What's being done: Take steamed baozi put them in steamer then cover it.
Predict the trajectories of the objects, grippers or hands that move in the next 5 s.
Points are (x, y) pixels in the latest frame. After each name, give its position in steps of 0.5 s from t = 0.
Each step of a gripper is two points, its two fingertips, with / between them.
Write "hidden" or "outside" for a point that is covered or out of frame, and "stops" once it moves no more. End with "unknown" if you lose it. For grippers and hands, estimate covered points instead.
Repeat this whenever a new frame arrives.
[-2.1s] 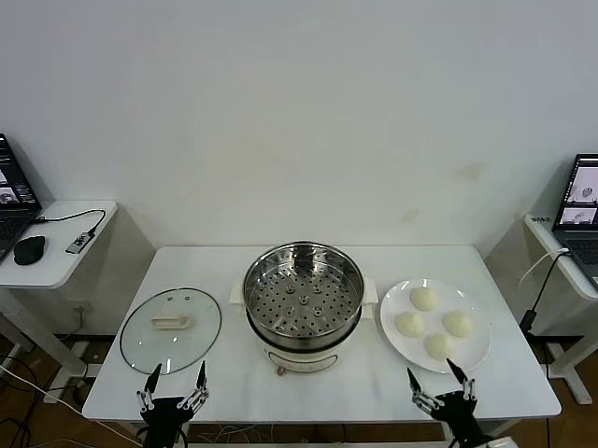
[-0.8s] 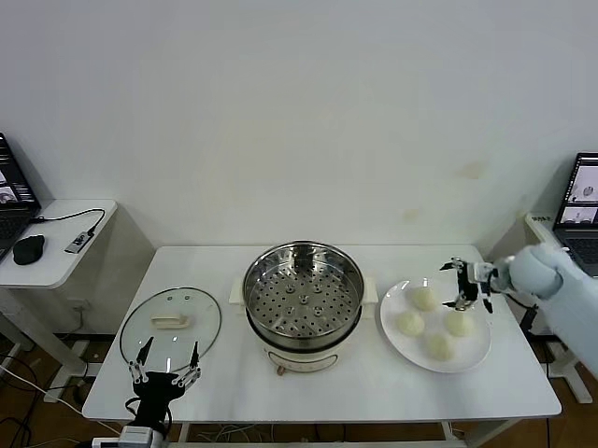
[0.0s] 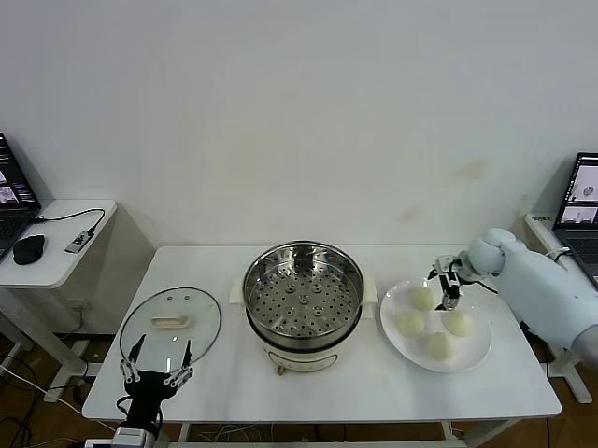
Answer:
white baozi: (423, 299) (423, 299) (421, 298) (424, 286) (427, 274) (393, 267) (351, 261) (309, 256) (304, 263) (299, 270) (299, 270)
robot's right gripper: (430, 280)/(436, 309) (425, 282)/(431, 308) (423, 286)/(427, 307) (427, 285)/(431, 303) (427, 258)/(432, 278) (373, 221)/(381, 242) (314, 238)/(328, 257) (300, 253)/(319, 265) (293, 265)/(313, 274) (287, 256)/(317, 268) (324, 223)/(349, 248)

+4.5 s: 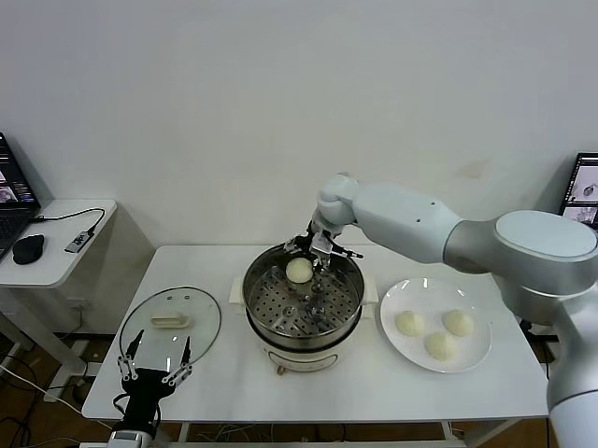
white baozi: (409, 324) (409, 324) (409, 324) (409, 324) (409, 324) (409, 324) (411, 320) (402, 296) (371, 251) (319, 250) (286, 271)
robot's left gripper: (144, 329)/(190, 336) (147, 324)/(193, 332) (155, 324)/(199, 334) (152, 327)/(196, 336) (145, 330)/(189, 339) (143, 330)/(188, 338) (142, 329)/(187, 338) (143, 323)/(189, 332) (140, 318)/(185, 326) (133, 319)/(180, 327) (131, 319)/(178, 327)
robot's right gripper: (287, 256)/(317, 268) (324, 223)/(349, 248) (405, 245)/(418, 279) (431, 284)/(441, 317) (418, 303)/(429, 334) (408, 308)/(418, 337) (410, 312)/(416, 333) (416, 279)/(421, 301) (375, 225)/(378, 249) (306, 242)/(307, 265) (281, 271)/(282, 294)

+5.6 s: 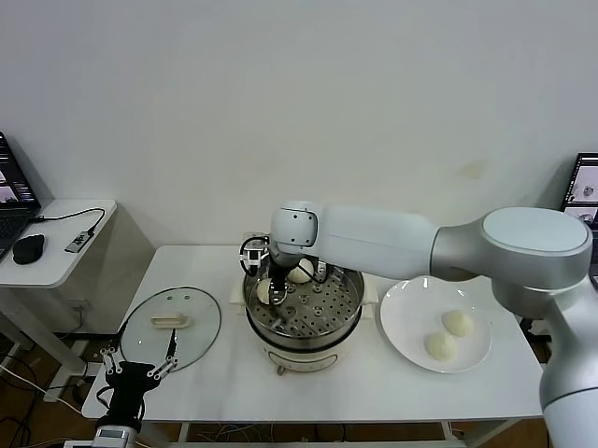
white baozi: (440, 346) (440, 346) (440, 346) (440, 346) (440, 346) (440, 346) (441, 346) (443, 339) (433, 303) (385, 252) (321, 276)
robot's left gripper: (128, 321)/(175, 328) (127, 319)/(175, 326) (135, 319)/(182, 328) (139, 323)/(184, 332) (136, 328)/(181, 337) (134, 331)/(180, 340) (134, 332)/(180, 340) (133, 330)/(180, 338) (136, 326)/(182, 334) (131, 323)/(178, 332) (124, 326)/(172, 332)
robot's right gripper: (273, 278)/(273, 304) (282, 261)/(283, 294) (349, 249)/(359, 283) (420, 273)/(432, 308) (443, 305)/(456, 339) (444, 323)/(456, 357) (441, 334)/(450, 362) (443, 334)/(450, 356) (435, 285)/(440, 308) (373, 240)/(383, 263) (308, 272)/(326, 290)

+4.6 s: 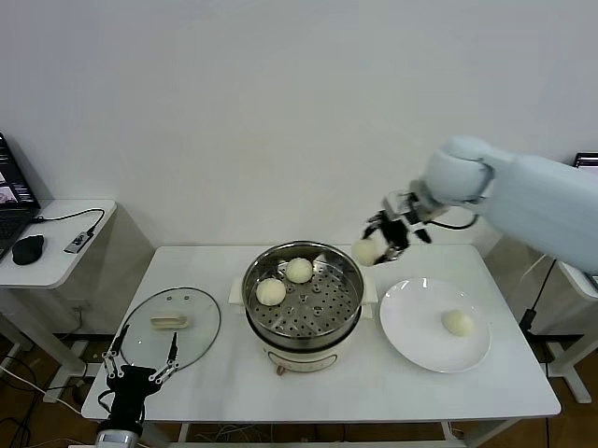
white baozi: (367, 251) (309, 282) (290, 306) (291, 313) stops
robot's right gripper: (356, 245)/(368, 267) (299, 278)/(318, 295) (281, 302)/(305, 312) (282, 311)/(307, 319) (284, 292)/(319, 305) (346, 249)/(369, 280) (438, 270)/(449, 305) (470, 297)/(476, 332) (465, 305)/(469, 337) (461, 309)/(463, 336) (462, 311)/(464, 331)

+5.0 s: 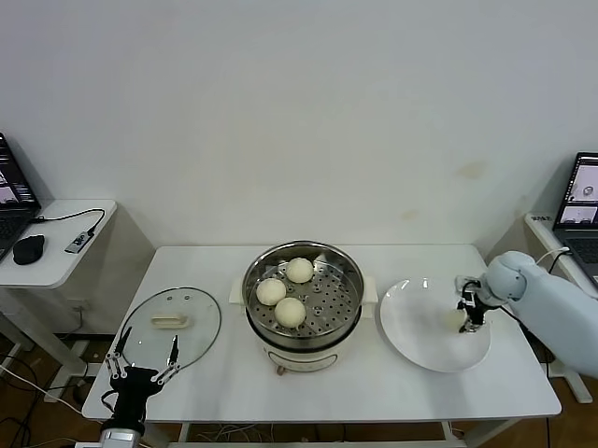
white baozi: (459, 319) (431, 287) (404, 254) (348, 260) (324, 277) (320, 285) stops
robot's left gripper: (132, 326)/(177, 334) (137, 322)/(183, 331) (139, 320)/(184, 329) (135, 320)/(181, 328) (131, 321)/(177, 328) (131, 321)/(178, 328) (133, 321)/(179, 329) (136, 320)/(181, 328) (140, 322)/(185, 330) (146, 323)/(191, 331) (148, 315)/(189, 328)
robot's right gripper: (462, 311)/(463, 331) (459, 283)/(460, 304) (406, 242)/(406, 266) (347, 250)/(347, 273) (325, 269)/(324, 292) (323, 279)/(322, 301) (327, 269)/(326, 301) (340, 249)/(337, 284) (359, 230)/(344, 265) (388, 207)/(357, 236) (500, 260)/(456, 269)

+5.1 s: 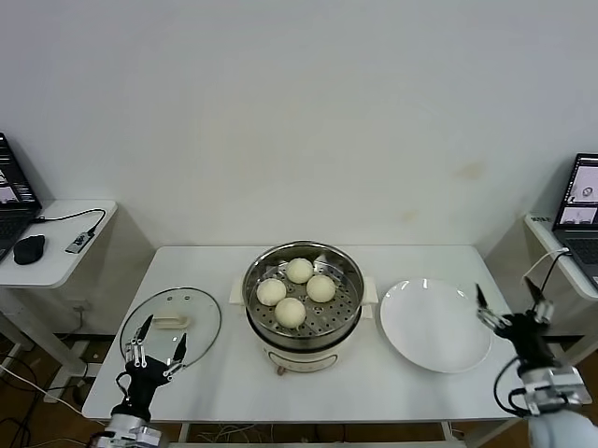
glass lid with cream handle: (171, 330) (171, 330) (171, 330) (171, 330) (171, 330) (165, 327) (168, 317) (185, 295) (220, 283) (271, 281) (297, 284)
robot's left gripper: (152, 314)/(187, 331) (161, 310)/(173, 334) (163, 297)/(168, 320) (161, 288)/(165, 311) (163, 284)/(168, 304) (165, 294)/(167, 300) (153, 283)/(154, 286) (152, 250)/(154, 252) (210, 238)/(212, 241) (265, 240)/(266, 243) (295, 239)/(295, 242)
robot's right gripper: (525, 276)/(478, 281) (579, 328)/(527, 323) (589, 347)/(536, 339) (587, 354)/(535, 346) (594, 358)/(541, 348) (588, 356)/(536, 347) (563, 341)/(513, 339) (535, 335)/(487, 336) (519, 331)/(474, 332) (511, 333)/(467, 335) (504, 335)/(461, 338)

